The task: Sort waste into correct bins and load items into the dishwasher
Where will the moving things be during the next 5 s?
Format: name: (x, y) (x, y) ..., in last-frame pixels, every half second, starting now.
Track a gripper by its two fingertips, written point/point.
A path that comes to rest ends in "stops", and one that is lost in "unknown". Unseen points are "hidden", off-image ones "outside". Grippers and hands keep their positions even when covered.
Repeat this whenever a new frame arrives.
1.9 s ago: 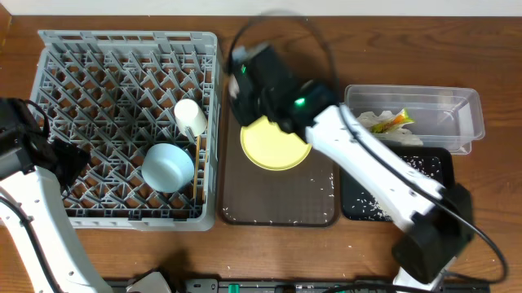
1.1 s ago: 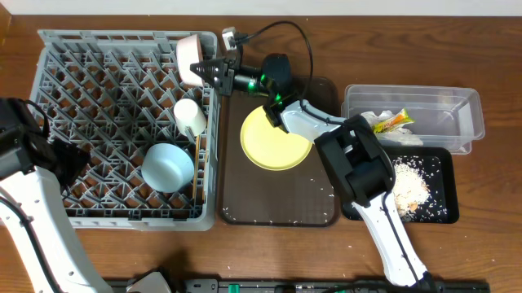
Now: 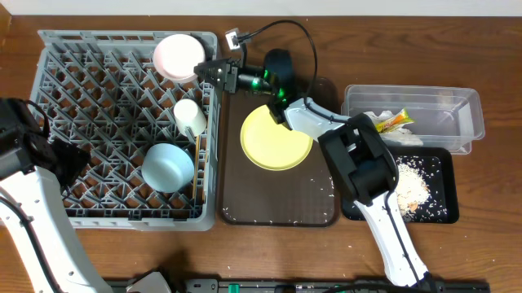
pink bowl: (179, 58) (176, 60) (178, 60) (183, 57) (189, 54) (187, 56) (186, 57) (187, 57) (187, 58) (186, 59) (189, 55)
robot's right gripper: (194, 69)/(197, 67) (206, 76)/(211, 77) (184, 61)/(206, 34) (163, 94)/(174, 66) (176, 81)/(176, 81) (161, 82)/(171, 60) (187, 76)/(196, 56) (189, 91)/(195, 73) (192, 86)/(195, 76) (195, 84)/(197, 74) (198, 84)/(198, 69)

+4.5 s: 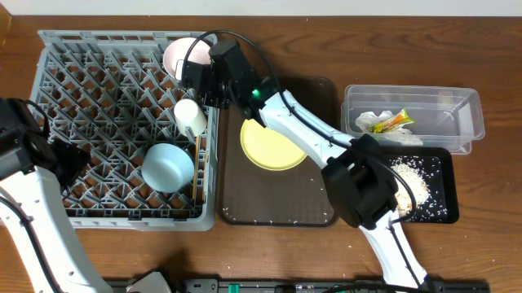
pink bowl: (186, 59) (188, 55) (191, 51) (178, 42) (148, 26) (156, 39) (165, 71) (163, 81) stops
robot's right gripper: (194, 84)/(196, 75) (198, 84)/(198, 69) (199, 77)/(199, 77) (186, 75)/(186, 75) (148, 42)/(148, 42) (164, 45)/(164, 45) (174, 52)/(174, 52) (182, 55)/(182, 55) (180, 45)/(202, 27) (136, 128)/(142, 90) (160, 112)/(168, 83)

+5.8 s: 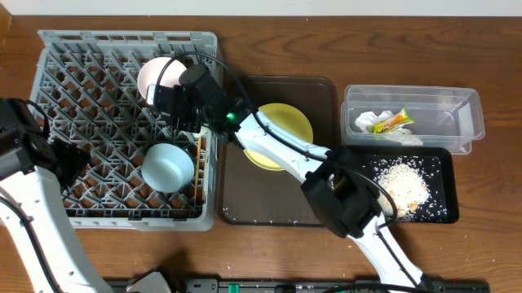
pink bowl: (162, 81) (165, 77) (162, 80) (162, 81) (162, 81) (164, 79) (164, 59) (173, 35) (166, 16) (158, 50) (168, 57)
robot's right gripper: (163, 114)/(166, 97) (161, 102)/(161, 102) (162, 109)/(162, 107) (165, 117)/(167, 103) (167, 111)/(170, 99) (168, 110)/(170, 99) (161, 94)/(161, 94) (167, 49)/(167, 49) (166, 15)/(166, 15) (161, 49)/(161, 49) (172, 57)/(172, 57)

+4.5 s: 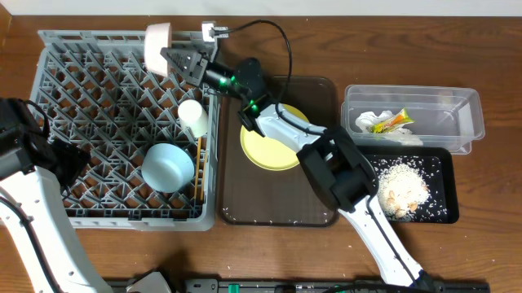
pink bowl: (158, 50) (168, 57) (180, 63) (191, 66) (197, 66) stops
robot's right gripper: (161, 49)/(161, 49) (172, 57)/(172, 57) (185, 53)/(190, 55) (200, 45)/(210, 53) (236, 54)/(262, 64) (278, 107)/(312, 102) (250, 144)/(265, 137) (244, 150)/(258, 141) (277, 149)/(294, 142) (297, 137)/(313, 133) (263, 152)/(278, 144)

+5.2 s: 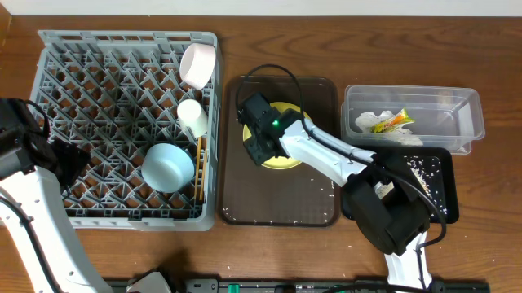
yellow plate: (279, 135) (279, 136) (277, 137) (277, 137) (279, 137) (282, 136) (266, 120) (223, 79) (185, 48) (165, 55) (145, 61)
robot's right gripper: (256, 152)/(269, 144) (254, 158)/(267, 150) (249, 156)/(262, 147) (246, 158)/(260, 148) (243, 165)/(259, 153) (253, 164)/(260, 159) (258, 158)/(258, 158) (219, 96)/(219, 96) (168, 48)/(168, 48) (164, 79)/(164, 79) (148, 58)/(148, 58)

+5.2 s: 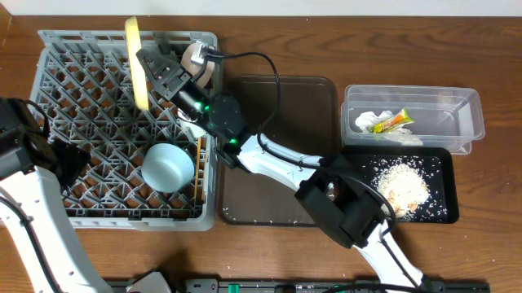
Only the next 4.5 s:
yellow plate: (137, 63) (144, 84) (151, 94) (146, 105) stops
robot's right gripper: (138, 54)/(138, 54) (140, 67)/(140, 67) (144, 73)/(145, 74) (148, 50)/(164, 58) (262, 66)/(300, 66) (338, 103)/(383, 94) (339, 100)/(385, 91) (381, 54)/(444, 38) (391, 128)/(449, 117) (392, 155)/(441, 152)

